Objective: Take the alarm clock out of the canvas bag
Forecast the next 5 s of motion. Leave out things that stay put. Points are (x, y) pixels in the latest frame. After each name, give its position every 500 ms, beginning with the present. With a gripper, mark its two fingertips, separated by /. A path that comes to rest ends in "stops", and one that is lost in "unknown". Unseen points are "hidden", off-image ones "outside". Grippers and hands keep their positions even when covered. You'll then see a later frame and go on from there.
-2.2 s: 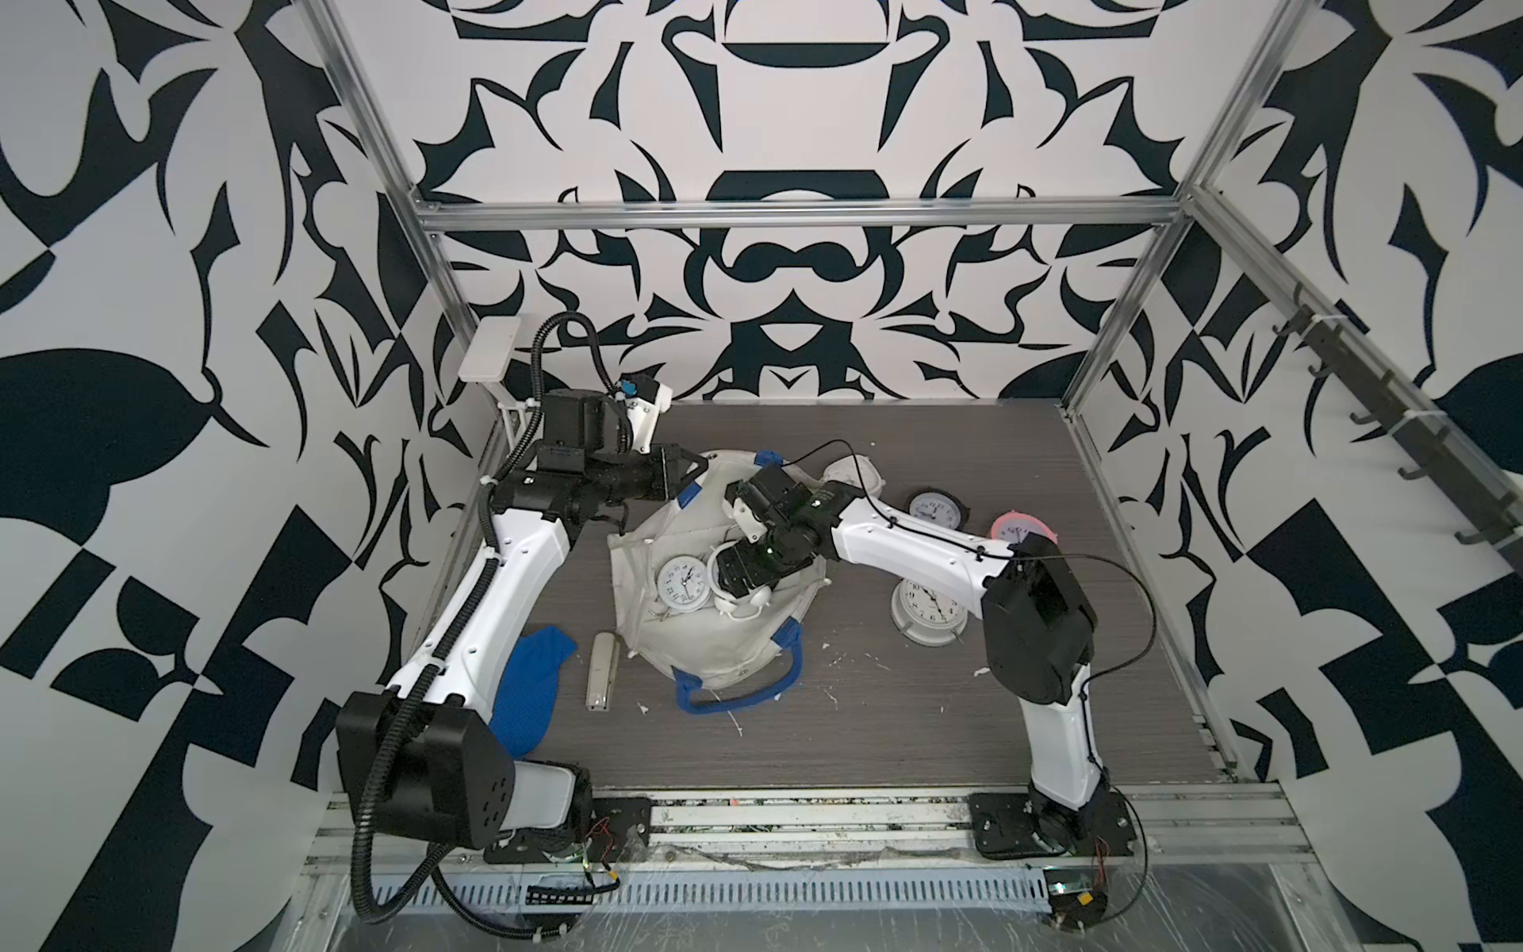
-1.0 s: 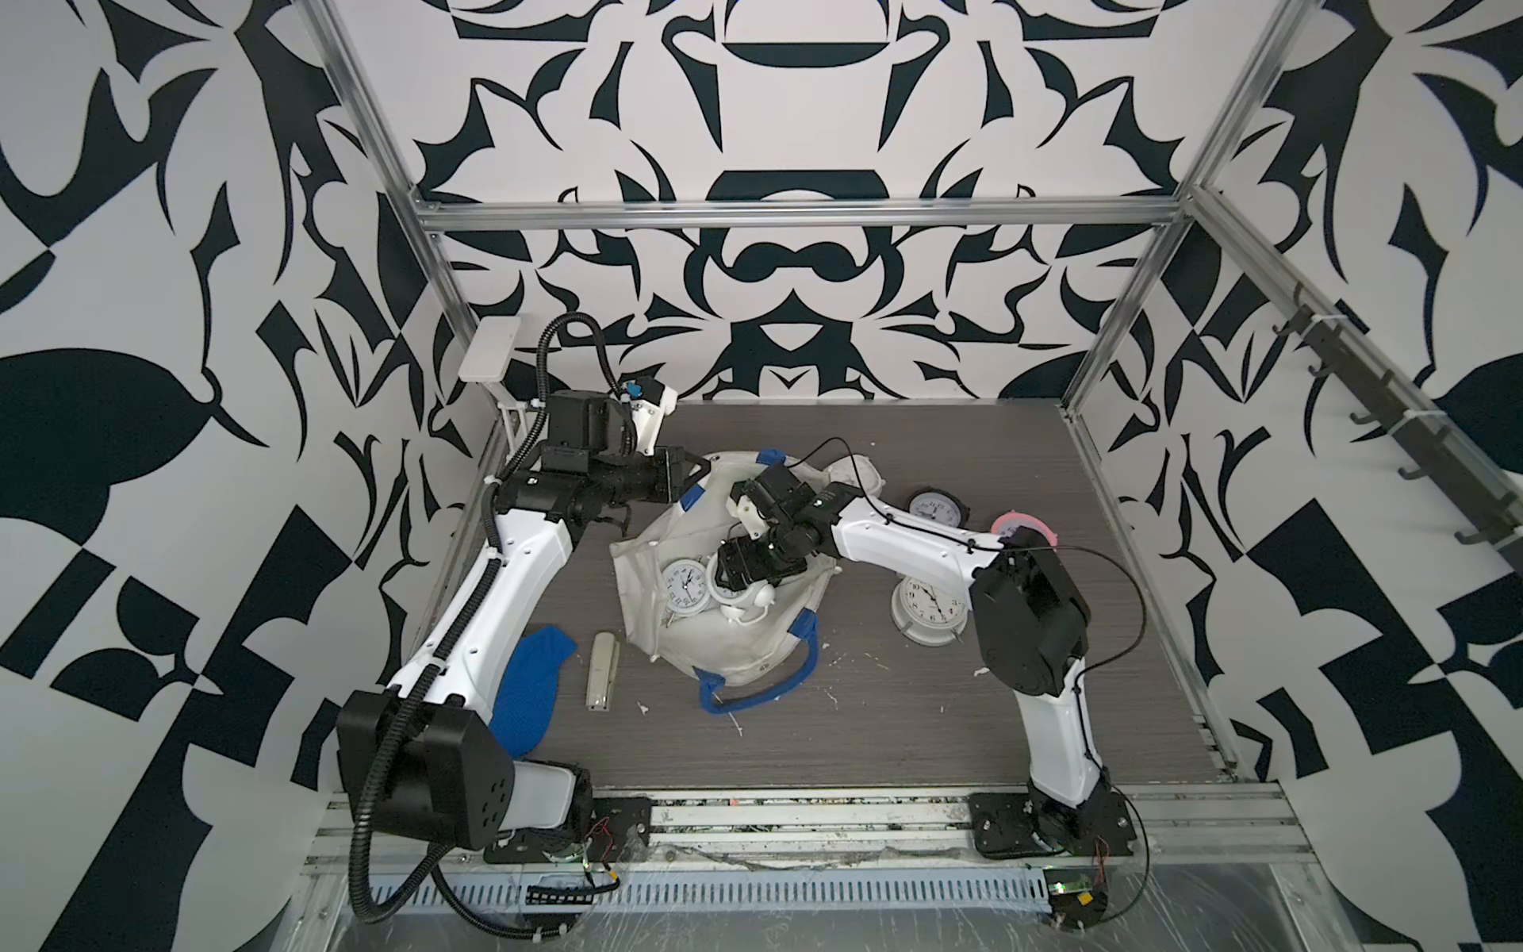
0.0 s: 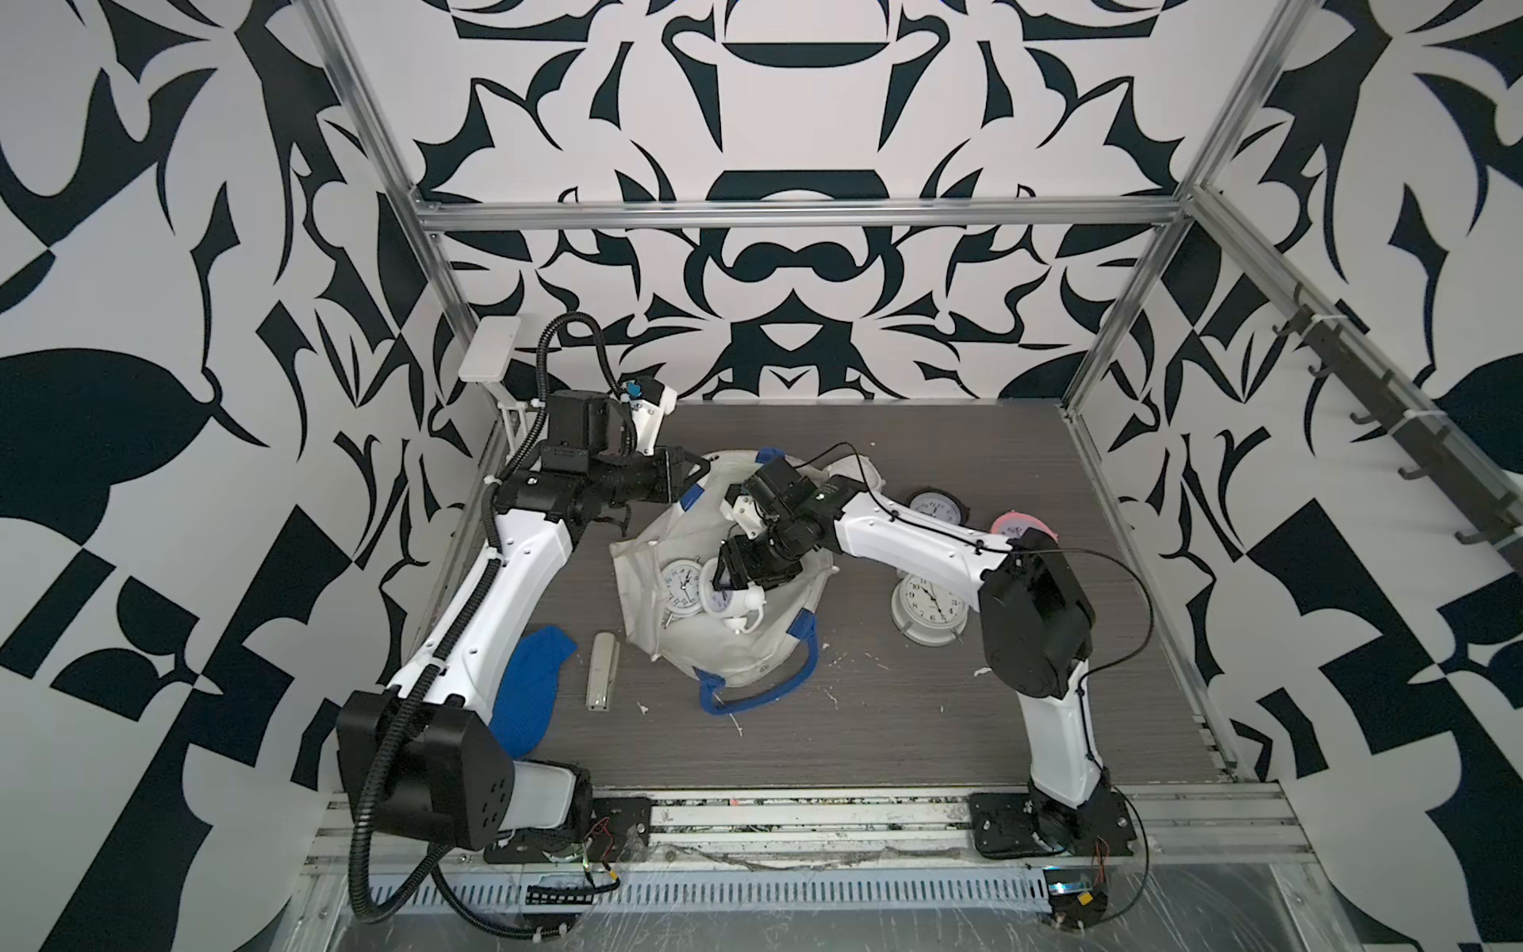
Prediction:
white twin-bell alarm clock: (731, 593) (731, 593) (731, 591) (732, 568) (779, 513) (895, 450) (884, 494) (861, 534) (852, 552) stops
black twin-bell alarm clock: hidden hidden hidden hidden (752, 557) (740, 550) (728, 543) stops
left gripper: (712, 459)/(712, 469) (712, 459)/(712, 469) (711, 459)/(711, 469) (704, 458)/(704, 468) (690, 456)/(690, 466) (673, 455)/(673, 464) (659, 455)/(659, 464) stops
right gripper: (714, 571)/(731, 593) (717, 573)/(732, 594) (719, 572)/(733, 593) (722, 554)/(738, 571) (772, 506)/(791, 520) (888, 445)/(907, 462) (879, 487)/(898, 504) (854, 523)/(873, 539) (845, 537)/(866, 553) stops

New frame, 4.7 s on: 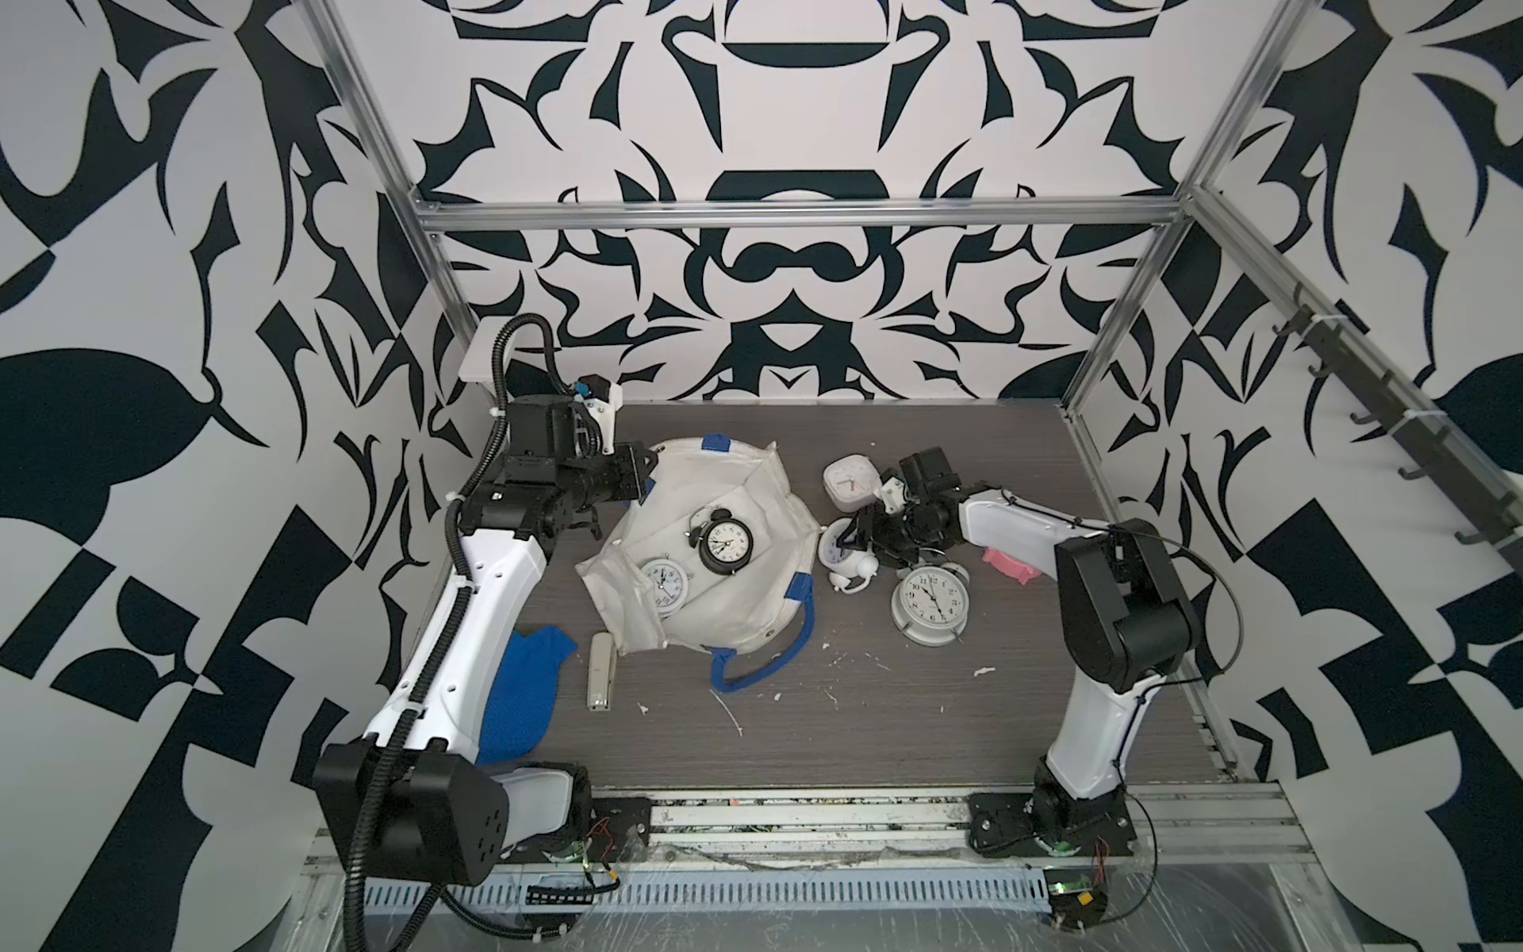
left gripper: (657, 455)/(657, 464) (657, 455)/(657, 464) (657, 455)/(657, 464) (670, 458)/(670, 467) (681, 463)/(681, 472) (685, 466)/(685, 476) stops
right gripper: (840, 540)/(861, 555) (845, 535)/(869, 552) (852, 535)/(876, 552) (823, 481)/(854, 506) (756, 521)/(792, 544) (695, 592)/(731, 610) (685, 600)/(711, 621) (689, 578)/(709, 602) (681, 575)/(702, 599) (672, 575)/(695, 598) (664, 574)/(690, 595)

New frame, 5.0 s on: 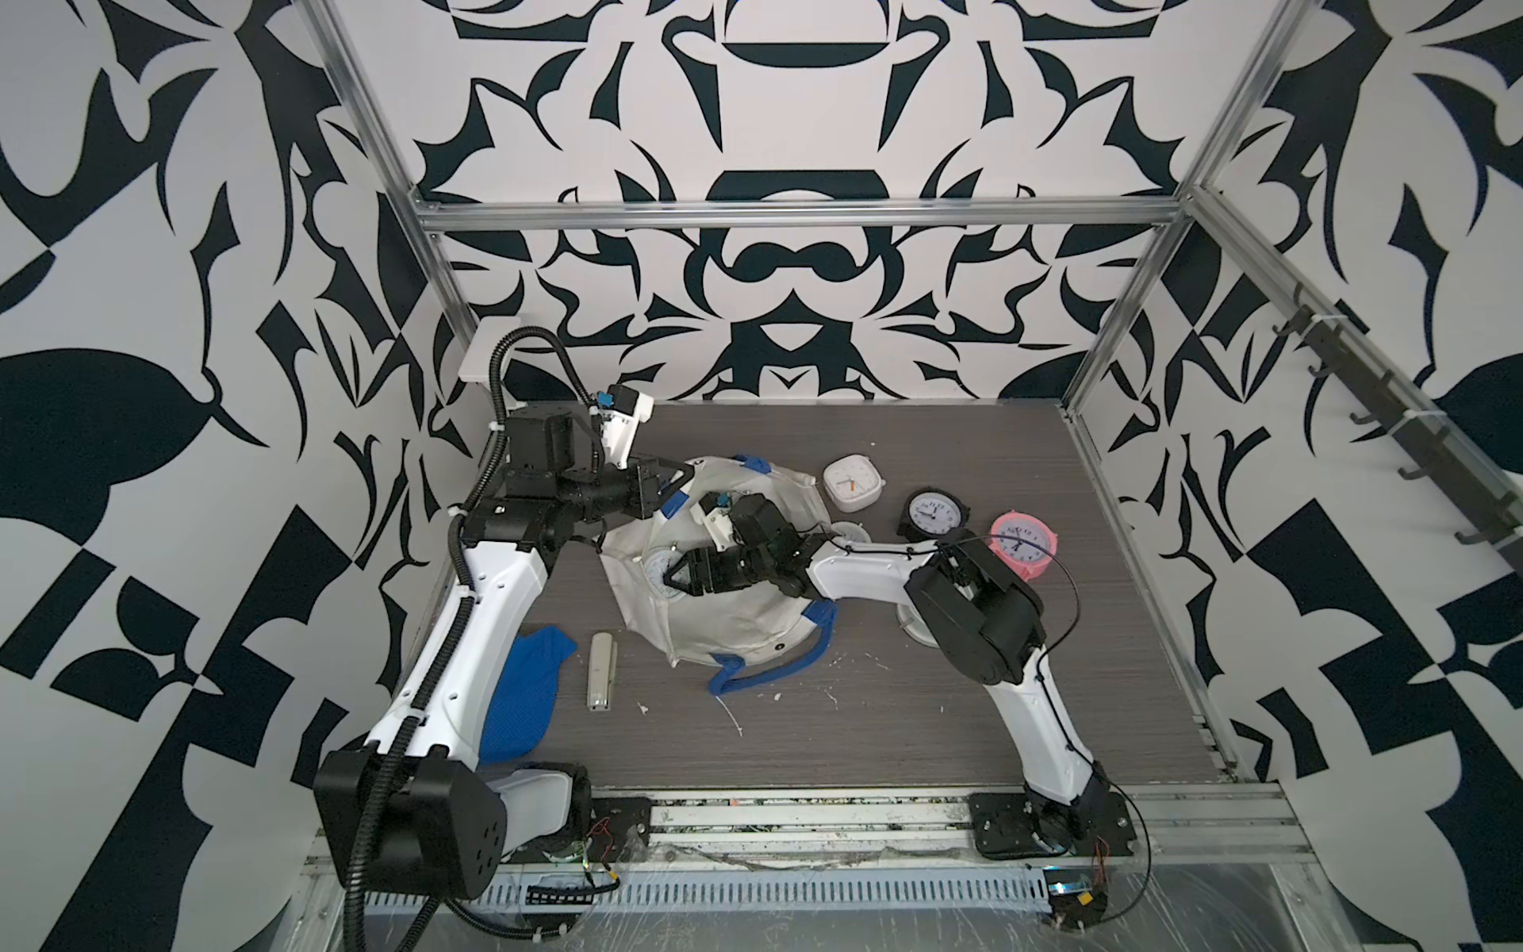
white alarm clock with wire handle: (669, 571) (672, 569) (673, 570) (672, 572) (669, 573) (666, 574) (663, 572) (656, 571) (656, 571) (662, 569) (690, 542)
right gripper: (664, 574)/(690, 595) (662, 567)/(688, 586) (659, 570)/(685, 589) (656, 575)/(682, 594) (653, 578)/(682, 597) (650, 581)/(681, 600) (646, 576)/(676, 595) (640, 572)/(668, 591) (642, 573)/(670, 592) (658, 574)/(688, 591) (701, 544)/(731, 563)

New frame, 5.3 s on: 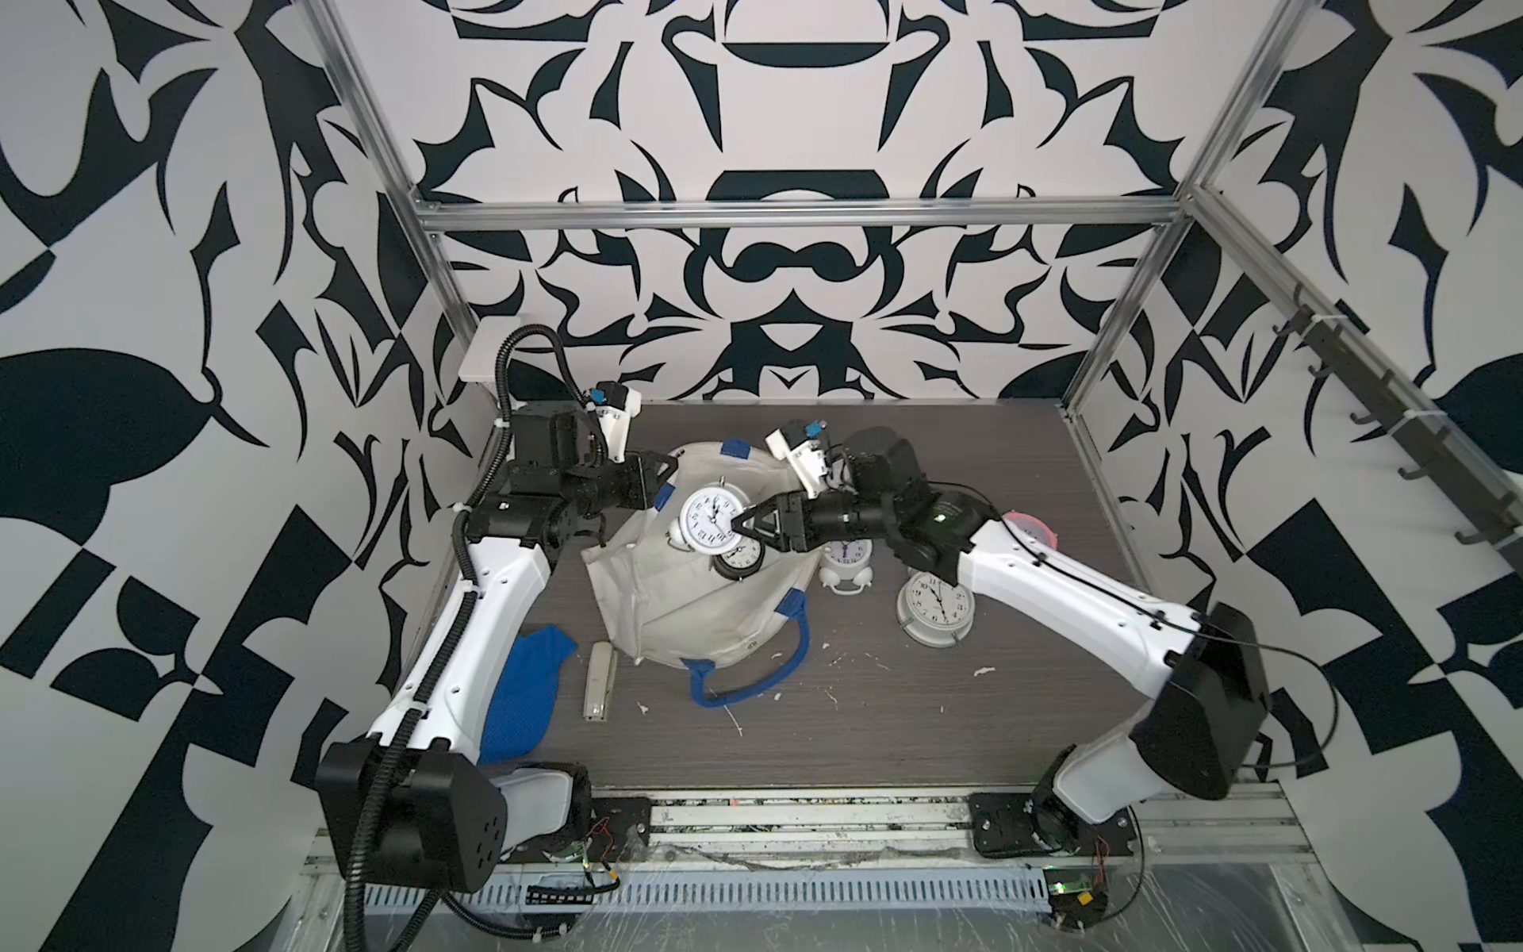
white alarm clock with wire handle: (709, 521) (796, 502) (857, 550) (864, 624) (860, 635) stops
left gripper: (678, 459)/(678, 469) (660, 456)/(660, 466) (647, 455)/(647, 464) (647, 455)/(647, 464) (648, 455)/(648, 464) (650, 455)/(650, 464) (650, 455)/(650, 464) (653, 455)/(653, 465) (667, 457)/(667, 467) stops
right gripper: (731, 521)/(759, 543) (819, 508)/(847, 527) (878, 552)/(904, 574) (878, 619)/(909, 640) (873, 630)/(902, 651) (869, 629)/(899, 651) (870, 631)/(902, 652) (873, 599)/(906, 621) (831, 509)/(867, 536) (712, 554)/(745, 580) (694, 554)/(717, 582)

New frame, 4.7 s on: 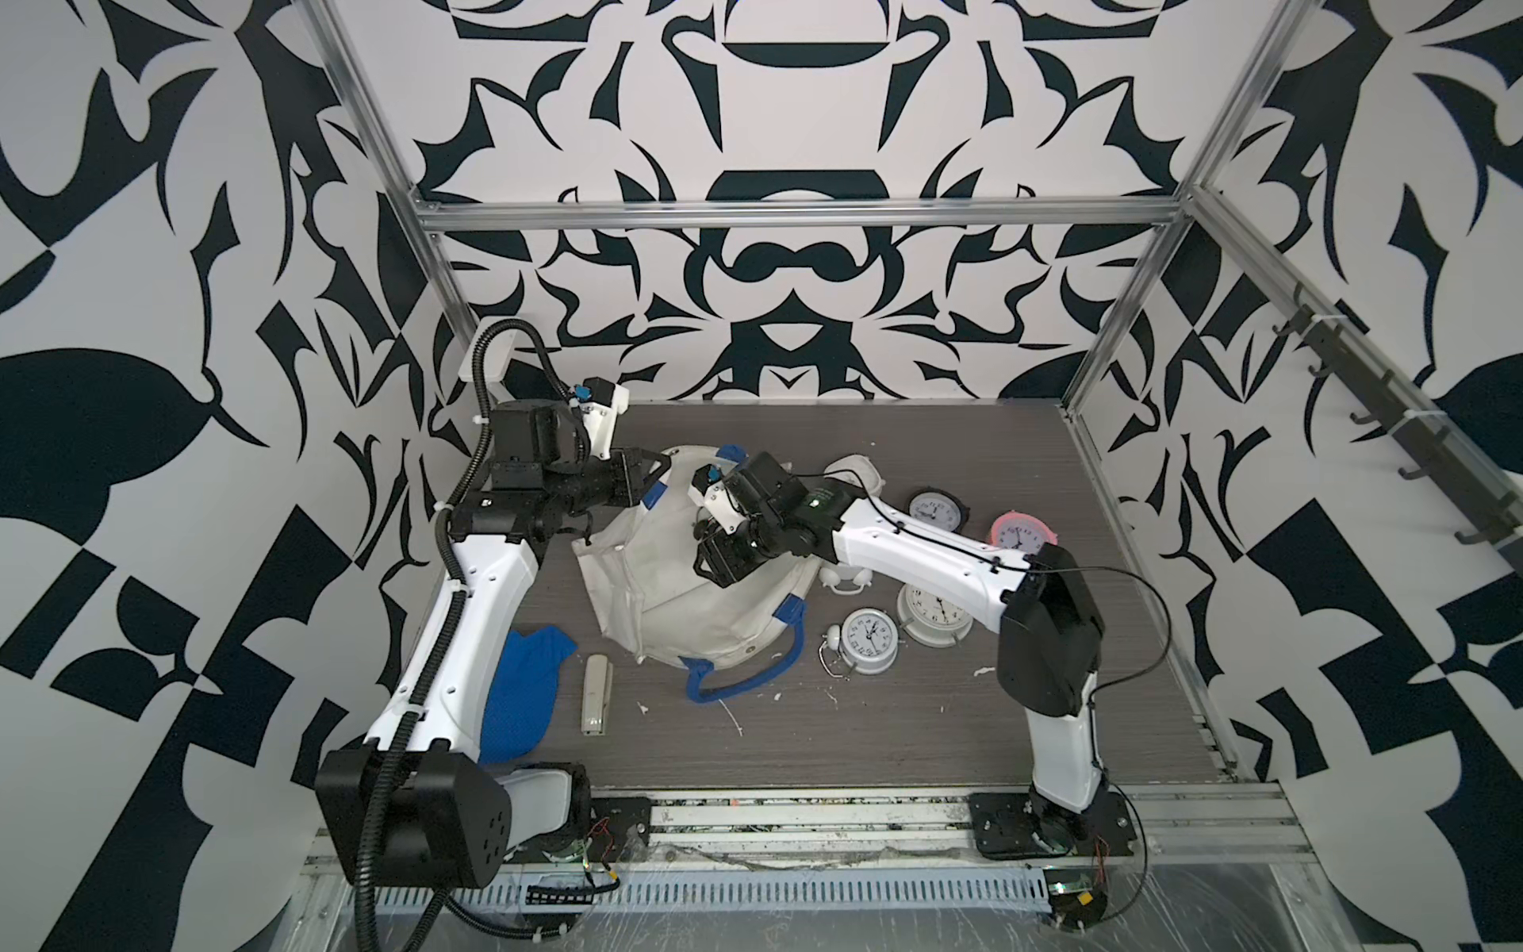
black twin-bell alarm clock: (723, 540) (721, 540) (721, 533) (719, 521) (702, 517) (692, 534) (688, 533) (683, 533) (683, 552) (679, 561) (674, 562)
right gripper: (695, 564)/(723, 585) (693, 545)/(712, 578) (697, 533)/(712, 571) (700, 526)/(714, 564) (681, 526)/(705, 557) (672, 540)/(698, 569) (669, 538)/(697, 566) (664, 529)/(693, 560) (668, 532)/(701, 557) (673, 537)/(704, 565) (668, 548)/(697, 576)

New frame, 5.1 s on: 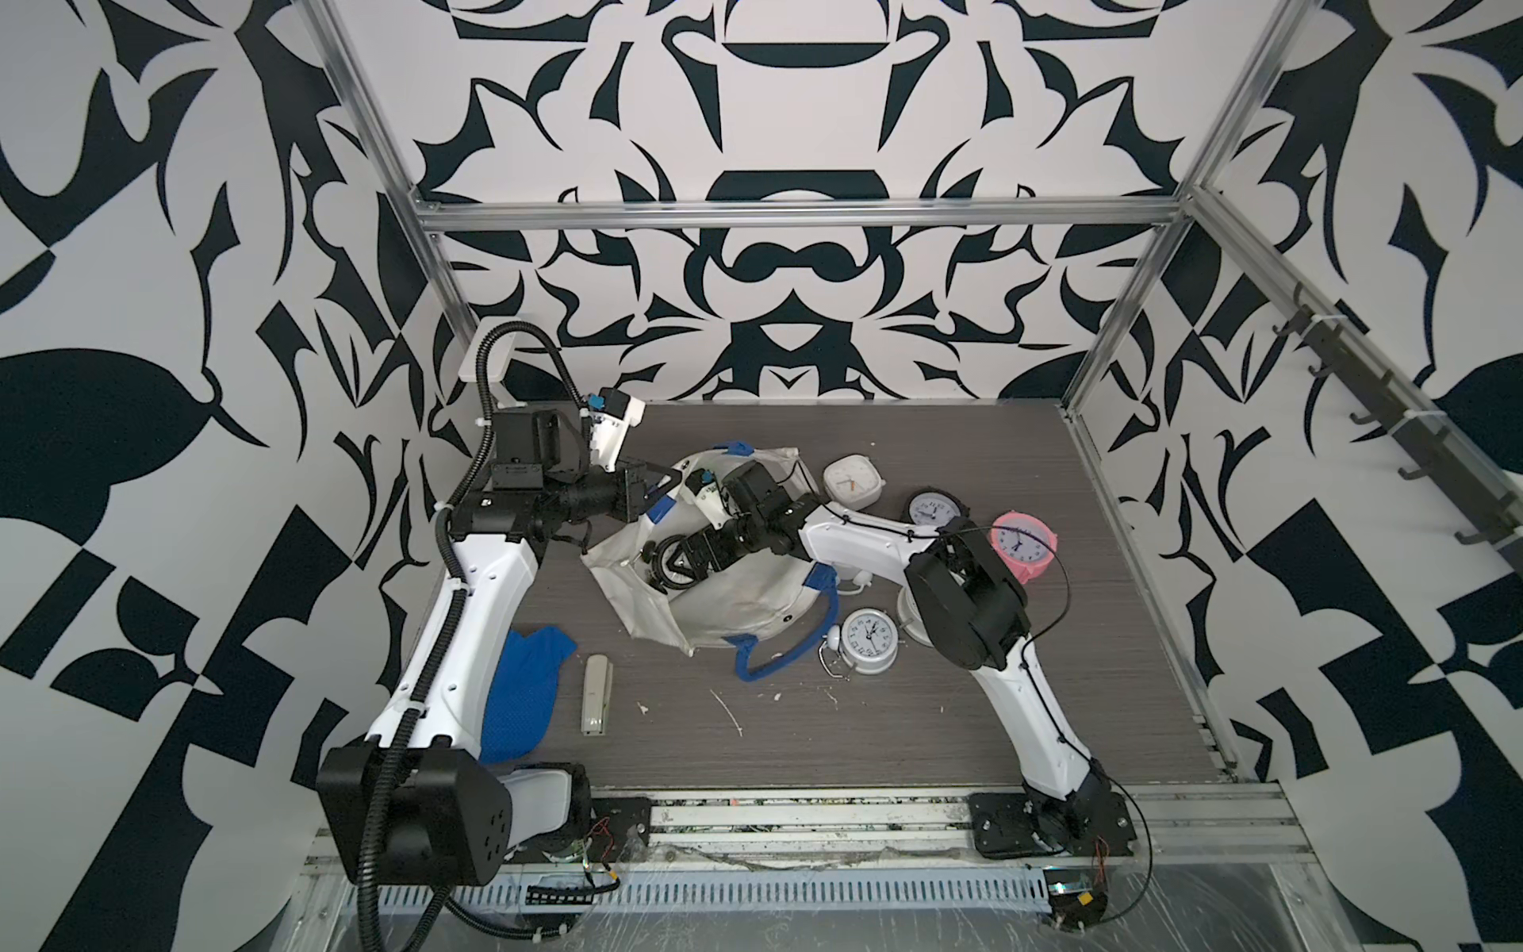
canvas bag with blue handles: (702, 552) (702, 555) (704, 562) (702, 564) (702, 564) (698, 559) (694, 551) (682, 529) (676, 500) (678, 472) (680, 444)
black twin-bell alarm clock: (673, 562) (669, 566) (662, 578) (662, 578) (659, 578) (661, 575) (682, 550) (813, 483) (942, 516) (974, 545) (1006, 575)
left gripper: (683, 471)/(683, 481) (683, 471)/(683, 481) (685, 471)/(685, 481) (683, 471)/(683, 481) (683, 471)/(683, 481) (676, 468)/(676, 477) (660, 458)/(660, 468) (641, 441)/(641, 450) (621, 413)/(621, 422) (618, 393)/(617, 402) (615, 373)/(614, 382)
right gripper: (666, 550)/(695, 578) (659, 559)/(690, 585) (662, 566)/(688, 590) (653, 580)/(683, 599) (652, 583)/(683, 600) (666, 576)/(697, 593) (697, 552)/(727, 567) (830, 490)/(858, 509) (954, 523)/(980, 547) (980, 555)/(1003, 578) (1007, 587)/(1027, 609)

